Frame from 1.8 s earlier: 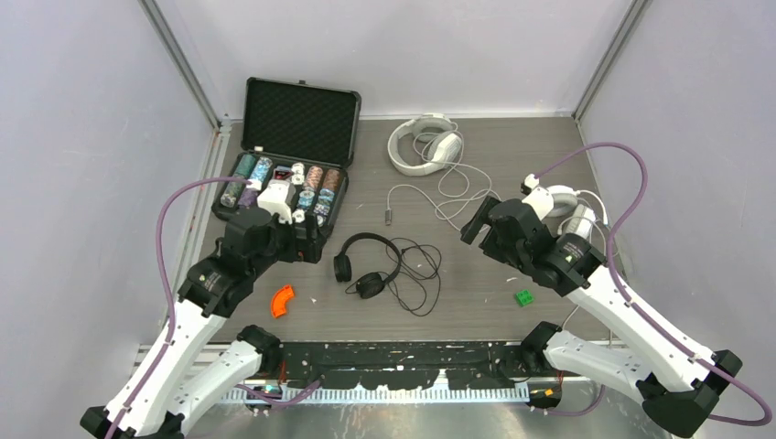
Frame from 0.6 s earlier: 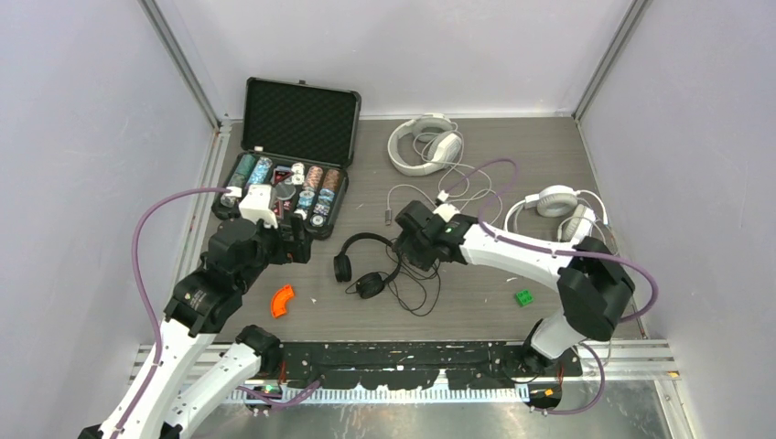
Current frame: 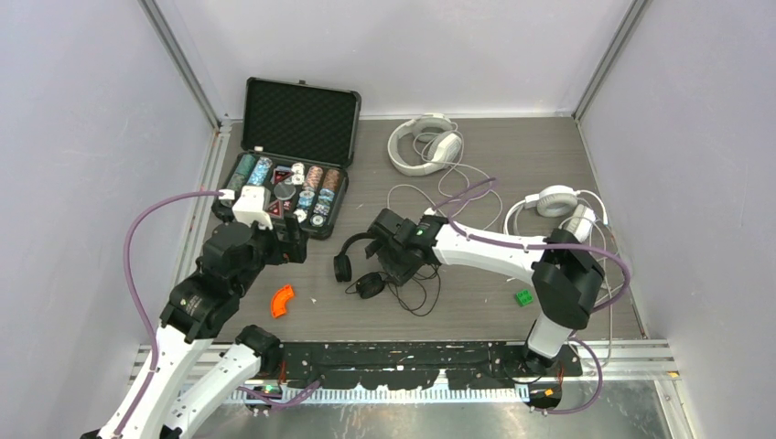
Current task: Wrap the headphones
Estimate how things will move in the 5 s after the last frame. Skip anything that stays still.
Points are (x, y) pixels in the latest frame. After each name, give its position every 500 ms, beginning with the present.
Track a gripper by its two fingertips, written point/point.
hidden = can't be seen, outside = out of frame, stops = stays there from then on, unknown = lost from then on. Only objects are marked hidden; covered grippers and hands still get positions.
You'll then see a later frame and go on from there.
black wired headphones: (370, 266) (367, 264) (363, 263) (372, 271) (377, 276) (374, 277) (374, 274) (376, 268) (374, 261) (367, 256) (361, 246)
robot's left gripper: (268, 229)/(307, 231) (265, 228)/(305, 230) (270, 230)/(308, 232) (302, 228)/(337, 232) (333, 245)/(355, 255) (340, 243)/(361, 255) (347, 249)/(357, 256) (352, 257)/(352, 258) (345, 253)/(346, 254) (336, 250)/(336, 251) (321, 233)/(322, 233)
robot's right gripper: (371, 257)/(389, 277) (369, 267)/(385, 286) (379, 271)/(387, 276) (398, 270)/(408, 270) (402, 269)/(411, 269) (399, 272)/(408, 271) (400, 273)/(409, 273) (401, 268)/(410, 268) (401, 254)/(410, 252) (398, 250)/(419, 244) (394, 246)/(414, 241)

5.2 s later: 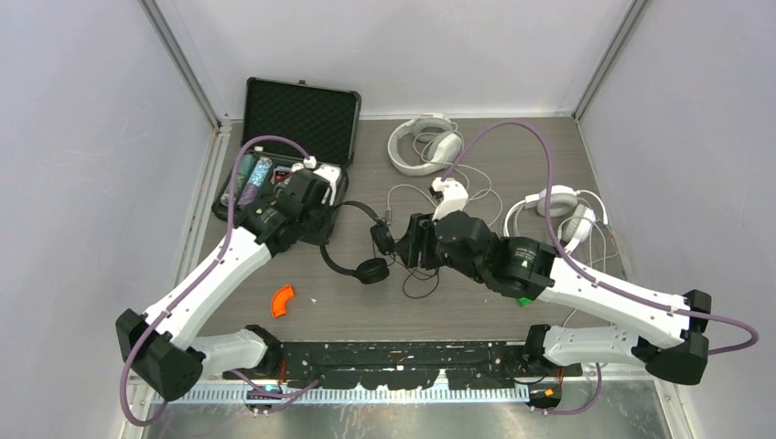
black wired headphones: (359, 243) (367, 269) (378, 281) (378, 286) (380, 284) (379, 279) (368, 254) (365, 250) (364, 245) (370, 234) (369, 233)
robot's left gripper: (323, 233)/(324, 233) (342, 247)/(343, 248) (363, 250)/(363, 251) (368, 254)/(369, 255) (370, 253)/(370, 253) (366, 247)/(366, 248) (336, 232)/(337, 232) (324, 234)/(325, 234) (330, 233)/(331, 234) (335, 222)/(336, 222) (330, 220)/(331, 220)
robot's right gripper: (396, 246)/(416, 241) (414, 245)/(431, 235) (405, 286)/(414, 267) (383, 290)/(389, 265) (371, 294)/(374, 268) (380, 261)/(380, 261) (450, 228)/(450, 228) (440, 221)/(440, 220) (465, 215)/(465, 215) (468, 243)/(486, 239) (433, 241)/(456, 232)

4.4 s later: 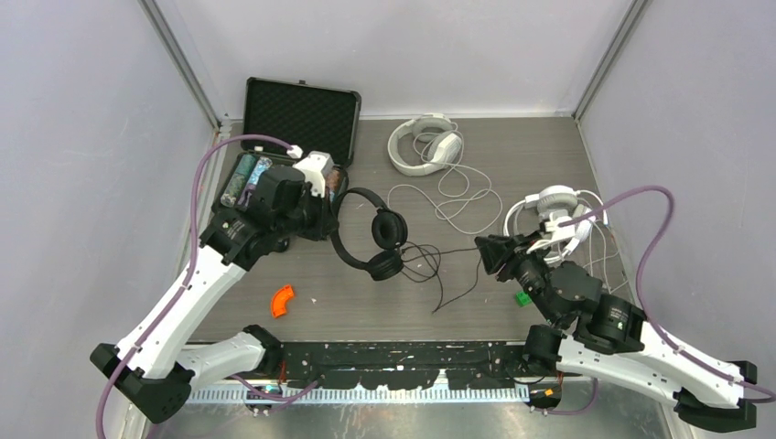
black wired headphones: (370, 234) (369, 233) (369, 232) (368, 233) (365, 231) (362, 221) (361, 219) (361, 224) (361, 226) (357, 218) (352, 209)
robot's left gripper: (336, 223)/(337, 223) (330, 219)/(331, 220) (333, 223)/(333, 223) (333, 228)/(334, 229) (334, 237)/(335, 237) (331, 224)/(331, 224) (325, 207)/(326, 207) (330, 214)/(331, 214) (334, 216)/(334, 217) (325, 210)/(326, 211) (317, 201)/(318, 201)
robot's right gripper: (475, 238)/(486, 235) (441, 244)/(464, 236) (381, 236)/(408, 227) (390, 222)/(400, 217) (390, 230)/(401, 220) (409, 246)/(435, 217) (409, 250)/(432, 221) (381, 251)/(397, 221) (373, 233)/(375, 230) (419, 221)/(420, 221) (441, 221)/(441, 221)

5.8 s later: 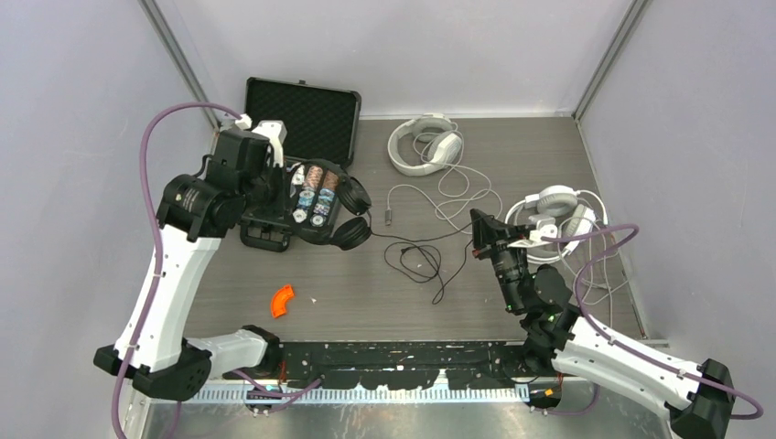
black wired headphones: (332, 205) (357, 216) (371, 239) (373, 254) (372, 270) (369, 284) (366, 270) (367, 252) (364, 226) (363, 207) (364, 196)
robot's left gripper: (289, 203)/(290, 203) (326, 208)/(327, 208) (350, 228)/(351, 228) (358, 240)/(359, 240) (350, 247)/(350, 247) (345, 251)/(346, 252) (335, 248)/(335, 249) (335, 241)/(335, 242) (333, 223)/(334, 223) (329, 208)/(330, 208) (329, 206)/(330, 205)
robot's right gripper: (473, 209)/(473, 209) (449, 216)/(450, 216) (414, 200)/(415, 200) (409, 186)/(409, 186) (412, 182)/(412, 182) (407, 184)/(407, 184) (406, 186)/(407, 186) (384, 211)/(384, 211) (369, 230)/(369, 230) (366, 227)/(370, 225) (371, 229)/(376, 226)

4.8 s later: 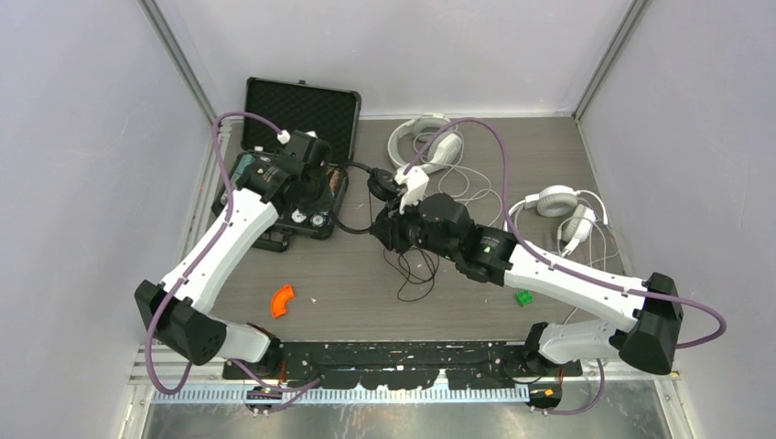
black wired headphones: (363, 200) (366, 193) (368, 187) (369, 183) (370, 181) (371, 183) (374, 193) (381, 209) (387, 226) (389, 246) (379, 273)
robot's left gripper: (329, 207)/(330, 207) (330, 202)/(331, 201) (330, 198)/(330, 198) (333, 193)/(334, 193) (336, 194)/(337, 194) (335, 195)/(336, 194) (338, 199)/(339, 199) (346, 203)/(347, 202) (357, 213)/(358, 213) (370, 237)/(370, 238) (361, 256)/(362, 256)
robot's right gripper: (370, 230)/(375, 226) (373, 233)/(378, 229) (381, 239)/(391, 232) (387, 246)/(399, 237) (380, 258)/(396, 242) (401, 245)/(423, 226) (395, 245)/(414, 221) (397, 234)/(398, 232) (406, 223)/(406, 223) (398, 215)/(398, 215) (408, 215)/(408, 215)

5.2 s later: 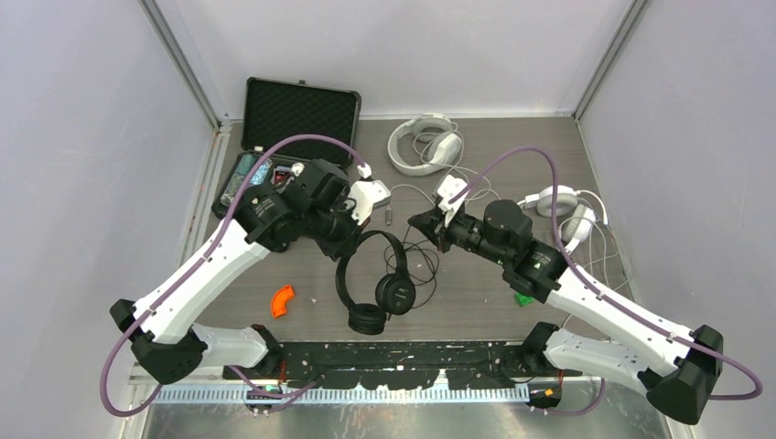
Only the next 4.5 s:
black wired headphones: (376, 283) (360, 260) (361, 245) (365, 228) (364, 203) (365, 191) (367, 185) stops
robot's left gripper: (354, 250)/(354, 250) (329, 231)/(330, 231) (331, 224)/(331, 224) (327, 214)/(328, 214) (321, 200)/(322, 200) (318, 192)/(319, 192) (324, 194)/(325, 193) stops
robot's right gripper: (411, 218)/(411, 218) (403, 235)/(403, 235) (372, 250)/(373, 249) (363, 246)/(364, 245) (361, 246)/(363, 245) (370, 249)/(373, 246) (373, 254)/(379, 247) (370, 253)/(383, 235) (374, 248)/(385, 233) (379, 251)/(384, 244)

